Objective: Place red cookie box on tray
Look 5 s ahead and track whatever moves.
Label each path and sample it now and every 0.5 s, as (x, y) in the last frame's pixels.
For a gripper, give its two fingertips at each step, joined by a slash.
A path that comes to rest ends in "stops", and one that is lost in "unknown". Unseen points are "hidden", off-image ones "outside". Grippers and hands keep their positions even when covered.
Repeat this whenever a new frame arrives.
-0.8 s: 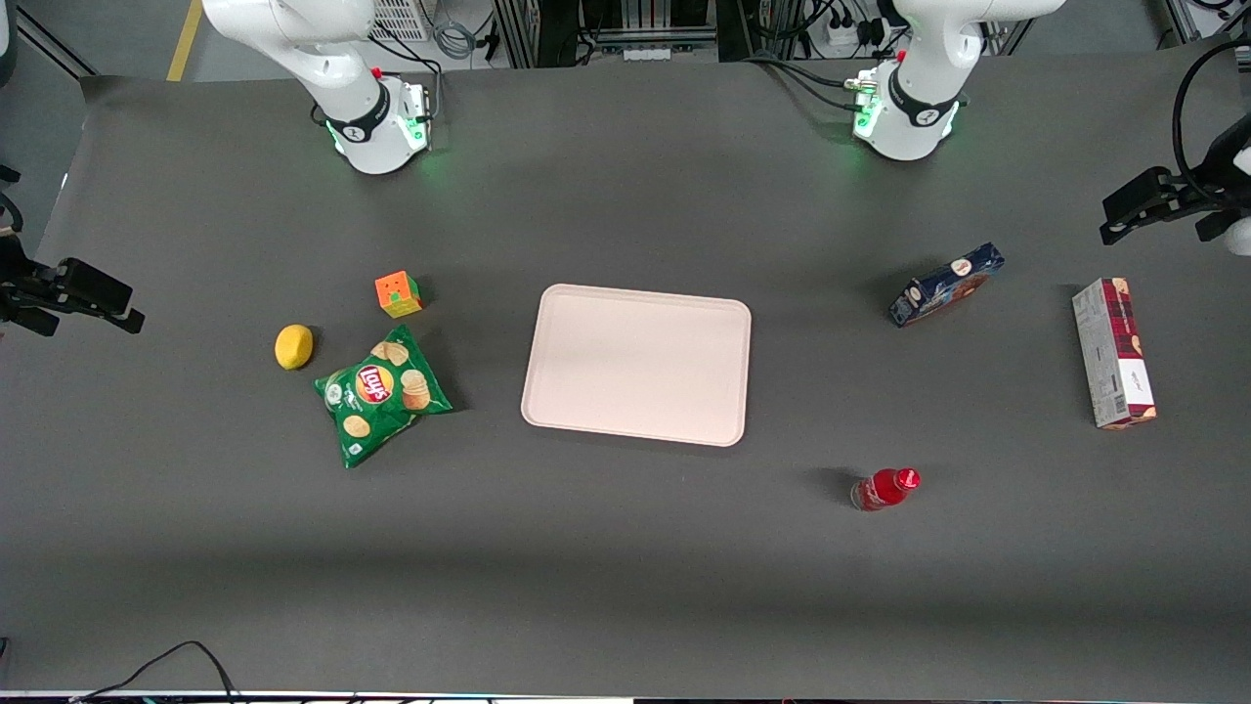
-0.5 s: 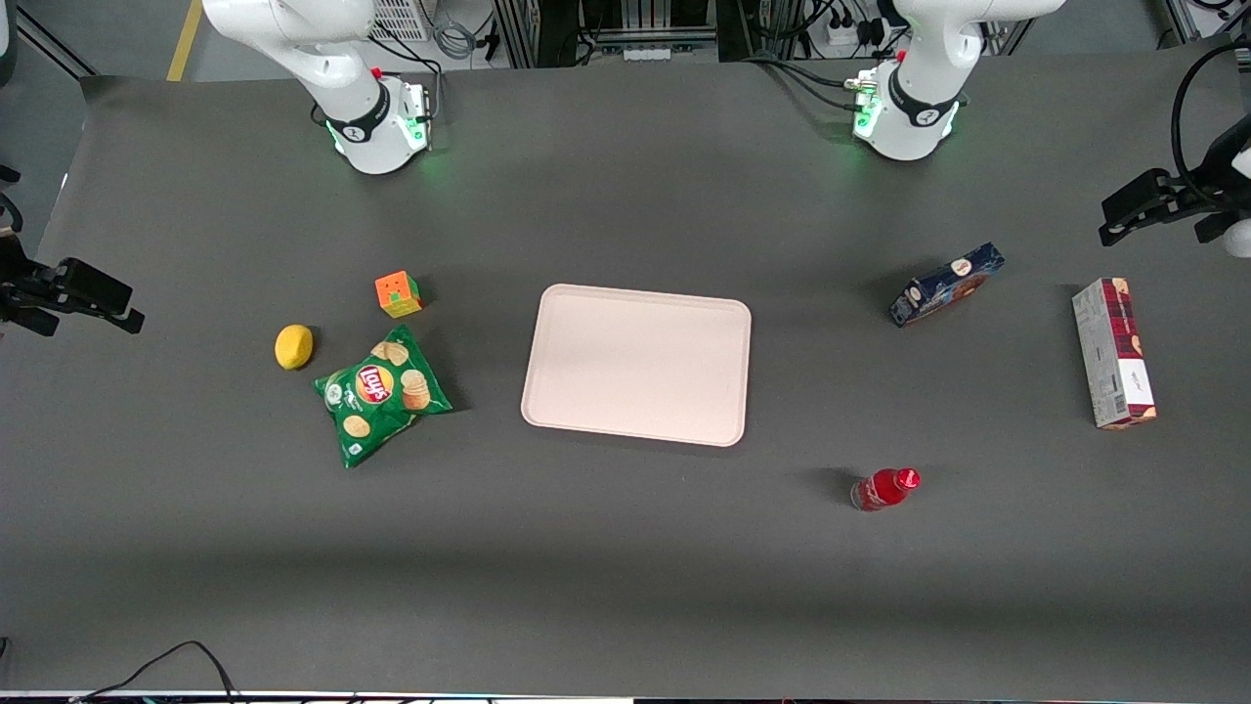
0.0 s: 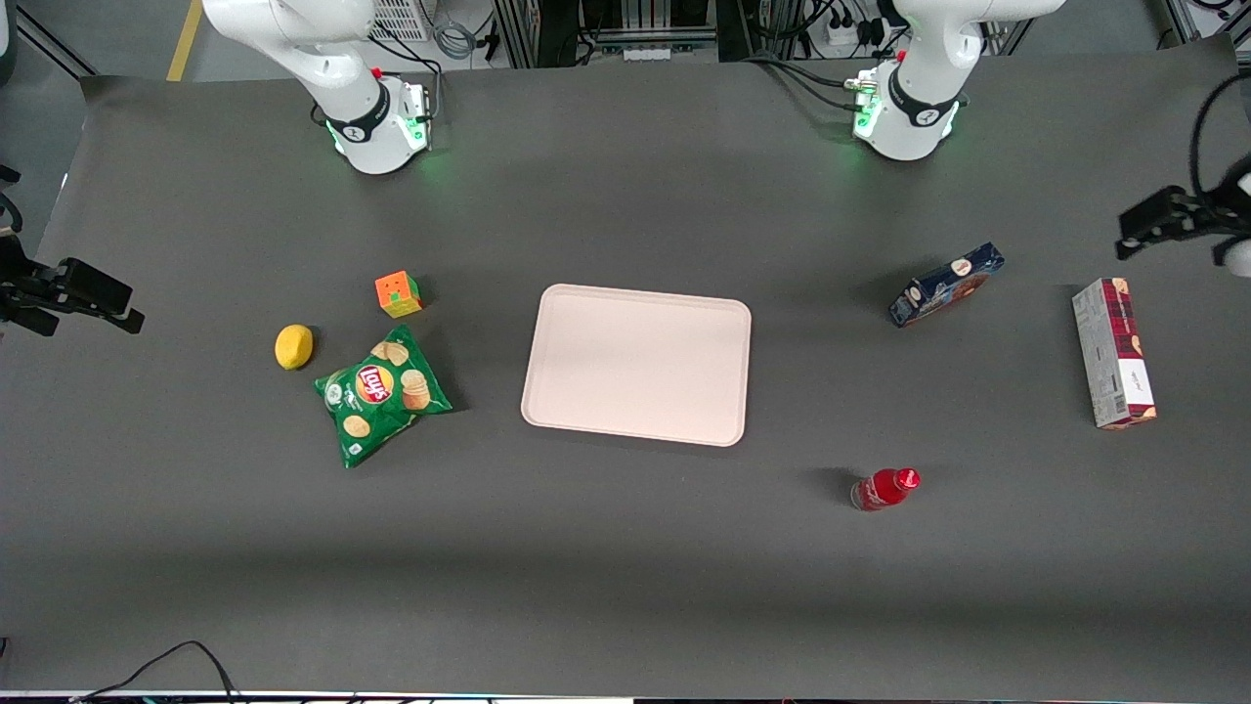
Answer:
red cookie box: (1114, 352) (1114, 352) (1114, 352) (1114, 352) (1114, 352) (1113, 352) (1105, 348) (1081, 328) (1057, 307) (963, 297) (821, 293)
gripper: (1117, 251)/(1207, 256) (1190, 278)/outside (1134, 309)/(1198, 308) (1117, 332)/(1178, 331) (1098, 345)/(1153, 345) (1100, 355)/(1128, 354) (1100, 353)/(1116, 354) (1117, 359)/(1136, 363) (1082, 316)/(1104, 318) (931, 286)/(954, 287) (788, 286)/(808, 287)

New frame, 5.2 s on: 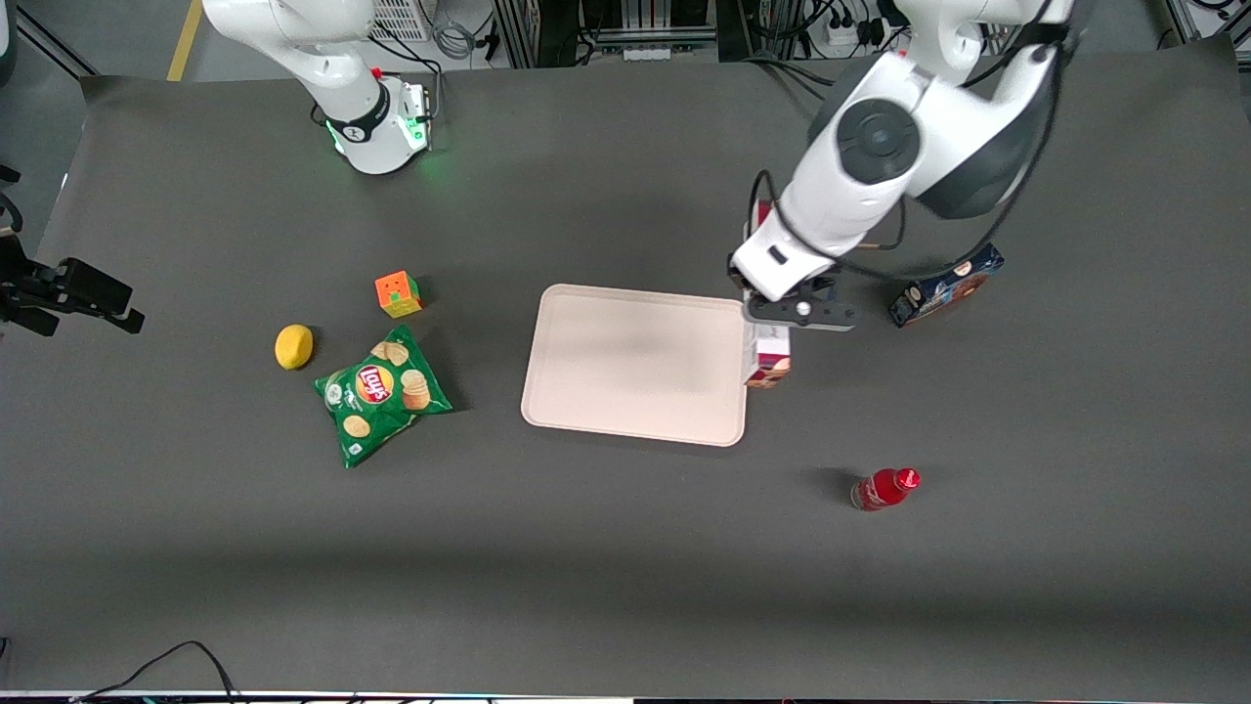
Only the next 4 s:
red cookie box: (766, 291) (731, 325) (714, 348) (724, 361) stops
gripper: (753, 295)/(773, 296) (712, 321)/(730, 322) (701, 344)/(717, 344) (715, 363)/(731, 363) (711, 365)/(737, 365) (701, 374)/(754, 372) (768, 379)/(833, 377) (1011, 331)/(1092, 321) (1082, 273)/(1166, 266)

